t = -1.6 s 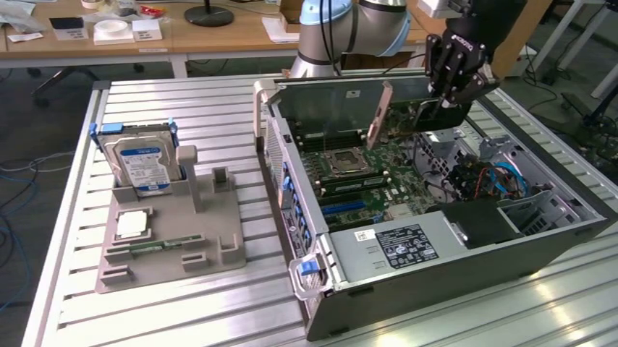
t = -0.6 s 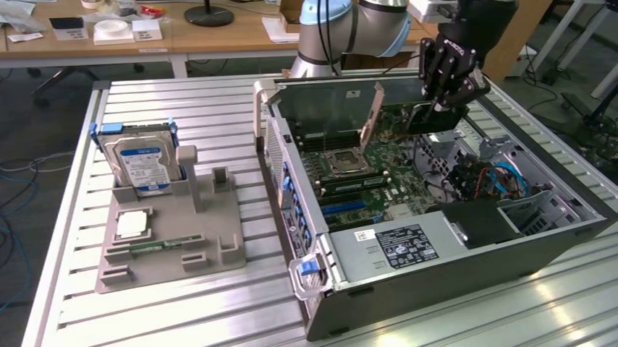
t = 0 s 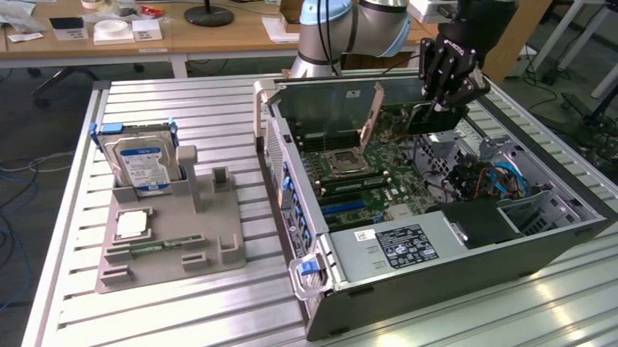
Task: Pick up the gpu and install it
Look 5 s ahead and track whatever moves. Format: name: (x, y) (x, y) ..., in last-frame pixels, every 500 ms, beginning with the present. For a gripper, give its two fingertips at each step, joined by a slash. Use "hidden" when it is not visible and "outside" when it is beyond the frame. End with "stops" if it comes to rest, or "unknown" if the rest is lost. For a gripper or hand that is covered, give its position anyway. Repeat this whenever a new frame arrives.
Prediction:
graphics card with metal bracket: (413, 120) (411, 122) (408, 125) (406, 128) (405, 130) (405, 131) (404, 132) stops
gripper: (424, 112)/(429, 119) (423, 114)/(428, 121) (420, 118)/(425, 125) (419, 121)/(424, 128) (419, 121)/(424, 128) (419, 122)/(424, 128) (418, 124)/(423, 131) (416, 127)/(421, 134) stops

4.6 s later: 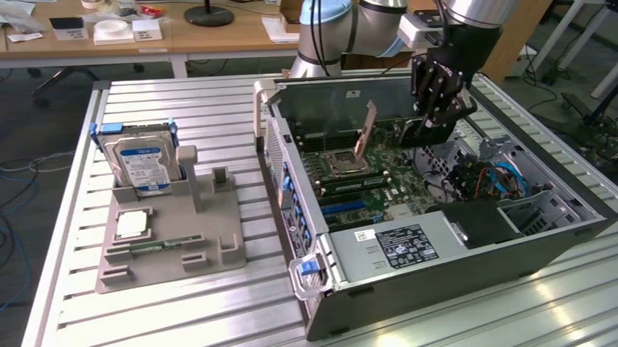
graphics card with metal bracket: (404, 134) (403, 137) (402, 139) (401, 141) (401, 141) (401, 141) (400, 143) stops
gripper: (416, 127)/(421, 134) (415, 129)/(420, 136) (414, 132)/(419, 139) (413, 133)/(418, 140) (413, 134)/(418, 140) (413, 134)/(418, 141) (412, 136)/(417, 143) stops

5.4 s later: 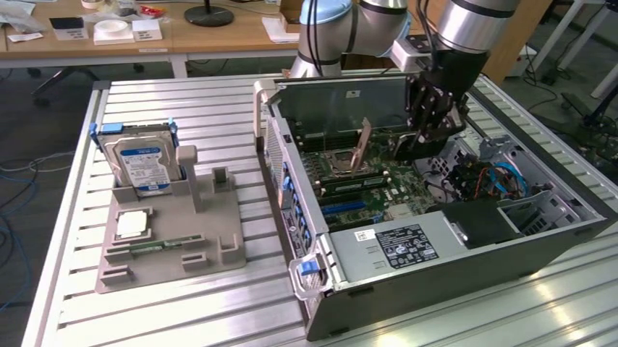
graphics card with metal bracket: (397, 147) (396, 148) (396, 149) (395, 150) (394, 151) (393, 152) (392, 153) (390, 153) (387, 154) stops
gripper: (410, 141)/(415, 148) (410, 142)/(414, 149) (410, 142)/(414, 149) (409, 143)/(414, 150) (408, 145)/(413, 152) (405, 146)/(410, 154) (405, 147)/(410, 154) (404, 147)/(408, 154) (400, 147)/(404, 155) stops

